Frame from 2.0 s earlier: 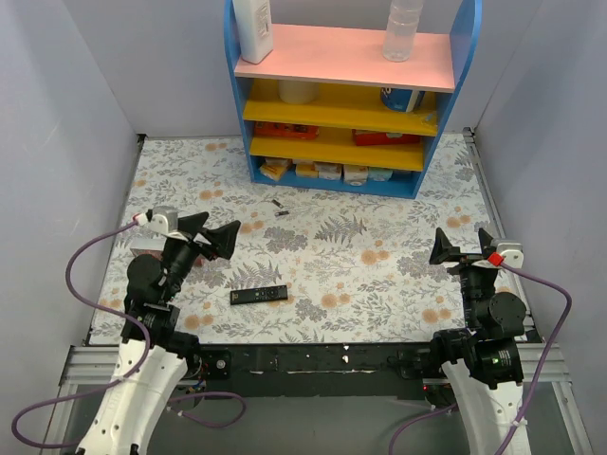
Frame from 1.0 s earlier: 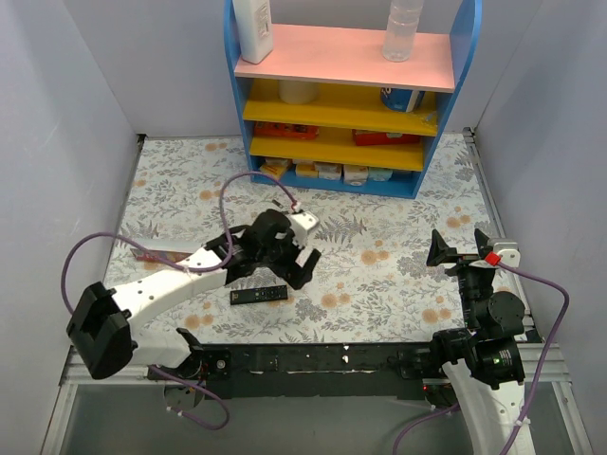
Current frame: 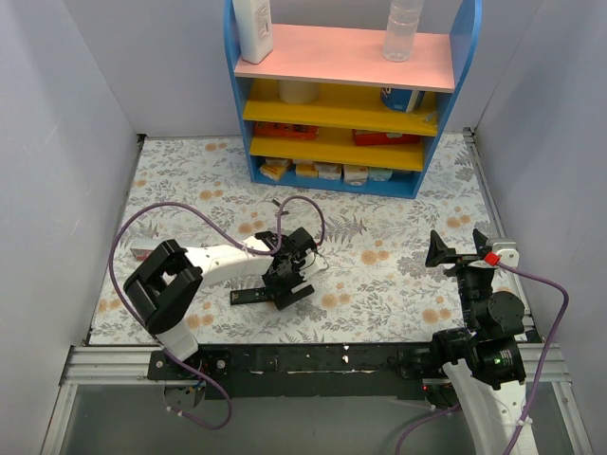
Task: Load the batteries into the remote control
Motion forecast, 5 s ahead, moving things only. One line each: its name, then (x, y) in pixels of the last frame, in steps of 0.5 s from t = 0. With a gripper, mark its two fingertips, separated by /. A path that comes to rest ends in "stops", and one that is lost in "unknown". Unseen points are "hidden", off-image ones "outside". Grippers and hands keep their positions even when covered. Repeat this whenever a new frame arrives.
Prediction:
black remote control: (259, 295) (262, 297) (283, 288) (304, 268) (322, 267) (331, 272) (331, 271) (329, 255) (324, 251) (315, 254) (308, 259)
robot's left gripper: (268, 283)/(281, 307) (276, 288)/(283, 300) (298, 276)/(305, 287) (313, 250)/(322, 260) (326, 246)/(332, 257) (333, 253)/(336, 266) (333, 256)/(334, 269) (321, 244)/(331, 269) (306, 240)/(330, 249) (300, 246)/(321, 246) (305, 248)/(313, 248)
robot's right gripper: (434, 230)/(473, 229) (434, 229)/(473, 228) (401, 240)/(433, 224) (364, 267)/(383, 250) (346, 291)/(351, 263) (335, 300)/(335, 268) (328, 298)/(326, 284) (326, 286)/(329, 273) (325, 275)/(334, 266) (315, 282)/(325, 272) (310, 286)/(319, 276)

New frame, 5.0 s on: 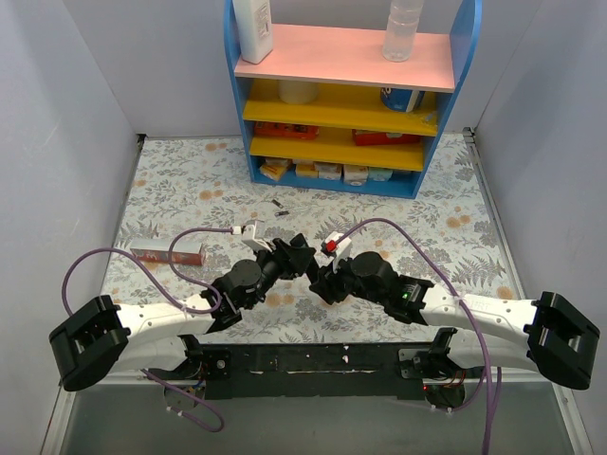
black remote control: (308, 259) (301, 262) (297, 262) (295, 260) (290, 252) (259, 231) (242, 231) (229, 246) (218, 249) stops
black battery cover: (315, 274) (310, 277) (306, 275) (305, 273) (301, 268) hidden hidden hidden (312, 282) stops
robot's left gripper: (304, 248)/(313, 248) (299, 250)/(303, 249) (295, 252)/(299, 251) (294, 250)/(297, 249) (286, 242)/(290, 241) (254, 219)/(258, 217) (232, 217)/(235, 215) (221, 231)/(225, 229) (212, 234)/(217, 232) stops
robot's right gripper: (310, 286)/(319, 276) (307, 287)/(319, 272) (298, 282)/(313, 265) (300, 280)/(309, 269) (295, 277)/(304, 266) (301, 290)/(309, 279) (310, 293)/(319, 283) (303, 286)/(317, 272) (296, 251)/(312, 236) (275, 209)/(284, 201) (273, 206)/(280, 199)

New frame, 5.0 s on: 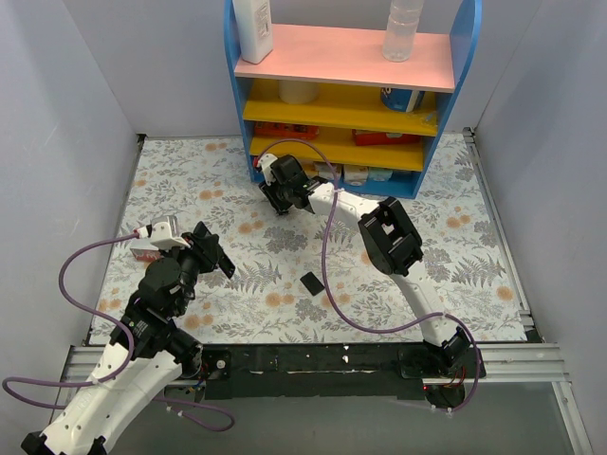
black remote control: (214, 250) (216, 250) (217, 251) (218, 251) (218, 250) (218, 250) (219, 250) (220, 250) (221, 249) (232, 250) (257, 261)
small dark battery: (282, 213) (282, 213) (284, 221) (287, 230) (287, 230) (286, 229) (286, 229) hidden hidden hidden hidden
robot's left gripper: (210, 235)/(215, 234) (211, 235)/(216, 234) (212, 235)/(217, 234) (214, 236)/(219, 236) (214, 234)/(219, 234) (214, 235)/(219, 234) (215, 235)/(219, 234) (215, 235)/(220, 234) (217, 234)/(221, 233) (230, 236)/(234, 235) (259, 247)/(262, 247)
robot's right gripper: (273, 205)/(280, 199) (277, 205)/(278, 203) (287, 204)/(288, 204) (331, 234)/(331, 233) (344, 272)/(345, 271) (329, 274)/(345, 261) (289, 242)/(299, 225) (279, 237)/(285, 223) (283, 234)/(285, 230) (306, 247)/(306, 247) (309, 244)/(309, 243)

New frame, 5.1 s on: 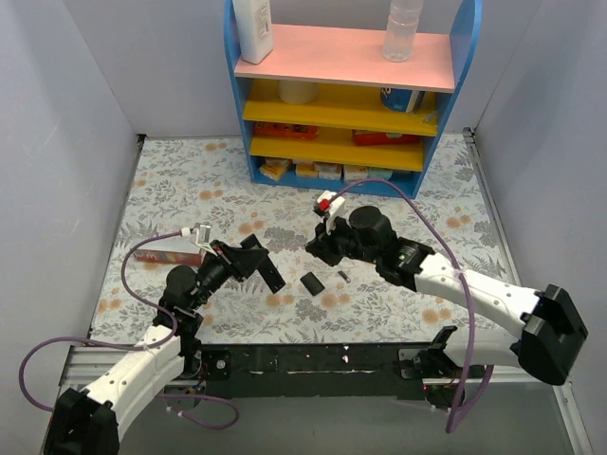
black remote control: (264, 264) (270, 257) (273, 258) (272, 257) (272, 257) (272, 258) (274, 257) (275, 258) (277, 261) stops
small dark battery: hidden hidden (287, 263) (285, 265) (285, 267) (284, 269) (284, 270) (285, 271) (286, 275) stops
robot's left gripper: (264, 248)/(266, 248) (272, 240)/(273, 241) (274, 240)/(275, 240) (275, 239)/(275, 239) (274, 240)/(275, 240) (274, 240)/(275, 241) (275, 241)/(276, 241) (276, 243)/(277, 242) (277, 245)/(278, 245) (280, 248)/(281, 248) (282, 248)/(283, 248)
robot's right gripper: (306, 247)/(307, 246) (296, 263)/(296, 262) (286, 263)/(287, 262) (283, 264)/(284, 263) (285, 268)/(285, 268) (284, 270)/(286, 267) (285, 273)/(288, 267) (284, 276)/(293, 264) (288, 276)/(299, 262) (283, 273)/(289, 265) (285, 278)/(289, 272)

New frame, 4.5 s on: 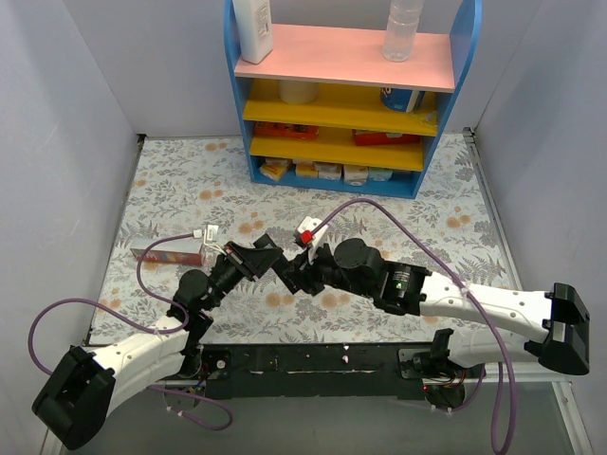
robot's right gripper: (283, 272)/(289, 263) (285, 277)/(289, 272) (285, 277)/(286, 274) (284, 277)/(286, 275) (286, 275)/(287, 273) (286, 274)/(287, 273) (286, 275)/(287, 274) (283, 276)/(284, 275) (282, 273)/(283, 272) (285, 268)/(286, 267) (285, 270)/(287, 267)

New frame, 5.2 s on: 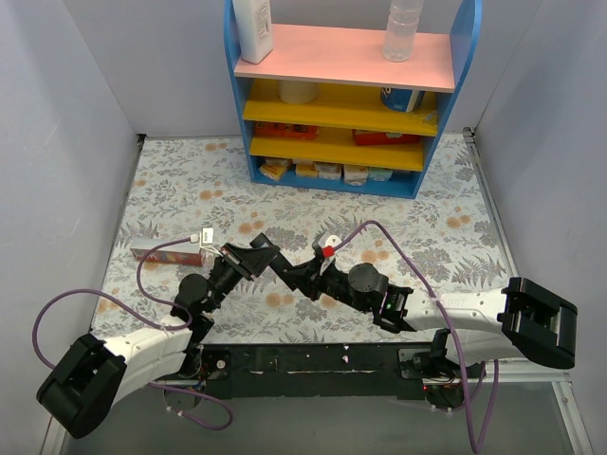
robot's right gripper: (285, 271)/(287, 268) (285, 271)/(287, 270) (286, 269)/(288, 267) (286, 270)/(290, 265) (288, 272)/(297, 261) (288, 269)/(300, 256) (289, 264)/(297, 257) (291, 271)/(297, 266) (290, 270)/(294, 267) (290, 270)/(293, 268) (287, 272)/(288, 271)

